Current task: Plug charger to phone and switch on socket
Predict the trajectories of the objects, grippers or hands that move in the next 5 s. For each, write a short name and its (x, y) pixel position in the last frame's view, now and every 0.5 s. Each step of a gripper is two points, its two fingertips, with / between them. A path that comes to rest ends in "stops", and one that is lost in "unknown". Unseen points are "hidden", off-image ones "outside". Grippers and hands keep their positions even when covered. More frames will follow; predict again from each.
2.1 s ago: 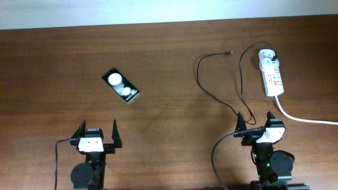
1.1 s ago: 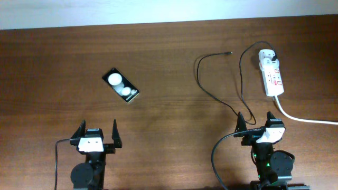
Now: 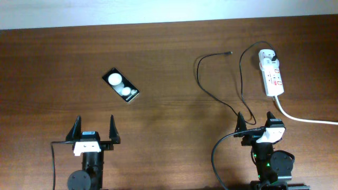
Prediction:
black smartphone: (121, 85) (121, 85) (121, 85) (121, 85) (121, 85) (121, 85) (121, 85) (121, 85) (120, 85) (117, 83) (110, 77)
robot's left gripper: (81, 117)/(111, 116) (66, 114)/(101, 112) (63, 91)/(99, 90) (95, 84)/(122, 85) (96, 76)/(121, 62) (103, 89)/(121, 73) (114, 91)/(131, 77) (113, 93)/(130, 79) (113, 94)/(130, 81) (113, 95)/(126, 84) (103, 82)/(118, 71)

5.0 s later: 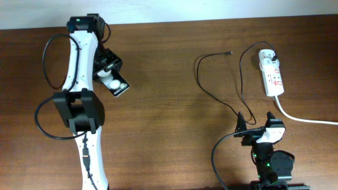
black smartphone: (110, 78) (104, 55) (103, 92) (124, 104) (151, 96) (154, 94) stops
robot's left gripper: (103, 84)/(119, 73) (93, 59)/(112, 47) (93, 96)/(114, 86) (116, 109)/(131, 98) (145, 101)/(152, 88) (150, 100)/(155, 85) stops
robot's right gripper: (241, 113)/(268, 113) (241, 113)/(268, 113) (241, 113)/(268, 113) (241, 113)/(268, 113) (241, 113)/(268, 113) (241, 113)/(268, 113) (232, 115)/(254, 113) (208, 141)/(216, 132) (227, 120)/(250, 115) (173, 115)/(199, 108) (151, 102)/(176, 97)

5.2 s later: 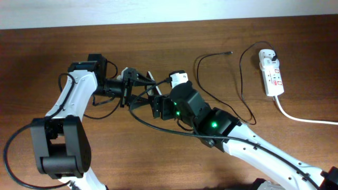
black smartphone: (154, 94) (154, 95) (160, 94) (166, 94) (175, 94) (169, 94) (154, 99) (152, 99) (151, 99) (145, 100) (146, 99)
robot's left gripper: (152, 100)/(155, 83) (152, 100)/(155, 83) (152, 100)/(155, 83) (127, 101)/(132, 82) (98, 123)/(119, 118) (127, 118)/(125, 99) (146, 106)/(145, 88) (153, 100)/(152, 90) (152, 95)/(152, 94) (143, 98)/(143, 98) (142, 91)/(142, 91)
robot's right gripper: (150, 98)/(171, 94) (151, 98)/(159, 96) (156, 99)/(156, 99) (166, 96)/(166, 96) (178, 96)/(179, 96) (163, 98)/(163, 98) (156, 104)/(156, 104) (156, 103)/(156, 103) (155, 101)/(155, 102) (159, 111)/(162, 119) (192, 142)/(202, 146)

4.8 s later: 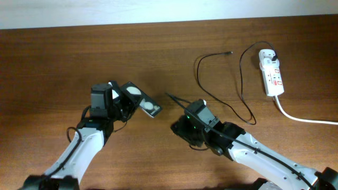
black smartphone: (141, 100) (152, 100) (163, 106) stops
black charger cable: (235, 82) (235, 82) (235, 82) (235, 82) (235, 82) (235, 82) (235, 82) (235, 82) (232, 84) (229, 86) (234, 89)
robot's left gripper: (141, 98)/(141, 97) (155, 98)/(155, 98) (165, 103)/(165, 103) stops
robot's right gripper: (172, 127)/(181, 133) (204, 141)/(219, 147) (201, 138)/(225, 148) (201, 138)/(225, 148) (202, 141)/(227, 151) (231, 123)/(258, 137) (226, 67)/(250, 81) (213, 46)/(231, 56) (212, 53)/(219, 57) (186, 67)/(202, 69) (187, 53)/(200, 60)

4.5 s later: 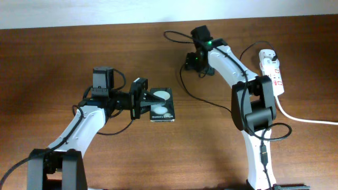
black smartphone: (162, 105) (162, 104) (162, 104) (162, 104) (162, 103) (162, 98) (162, 86) stops
black charger cable: (229, 86) (234, 89) (238, 93) (242, 97) (245, 101) (242, 104) (232, 108) (227, 110) (226, 110) stops
robot's left gripper: (164, 102)/(164, 101) (164, 102)/(164, 101) (164, 101)/(164, 101) (164, 101)/(164, 101) (164, 101)/(164, 101) (164, 94)/(164, 93) (164, 84)/(164, 83) stops
robot's right gripper: (190, 67)/(206, 70) (187, 53)/(200, 60) (203, 91)/(206, 91) (204, 92)/(211, 93) (207, 92)/(209, 92) (225, 75)/(225, 75) (210, 137)/(210, 137) (172, 127)/(172, 127) (167, 136)/(168, 136) (169, 128)/(169, 127) (168, 128)/(168, 128)

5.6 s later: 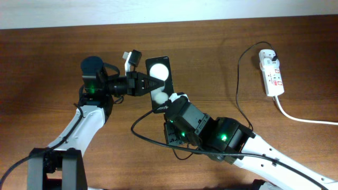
black smartphone: (160, 84) (158, 82) (161, 84) (168, 86) (169, 92) (170, 98) stops
robot's left gripper: (163, 83)/(163, 83) (161, 81)/(161, 81) (164, 83)/(164, 83) (175, 86)/(175, 86) (175, 98)/(175, 98) (168, 98)/(180, 93) (162, 97)/(180, 91) (160, 92)/(178, 87) (147, 87)/(164, 82) (88, 97)/(118, 96) (75, 151)/(110, 152)
robot's right gripper: (167, 127)/(167, 127) (166, 123)/(166, 123) (168, 122)/(170, 121) (209, 138)/(231, 131) (211, 137)/(234, 130) (214, 138)/(237, 131) (214, 138)/(237, 131) (214, 139)/(237, 132) (214, 139)/(237, 131) (210, 140)/(241, 131) (205, 135)/(236, 127)

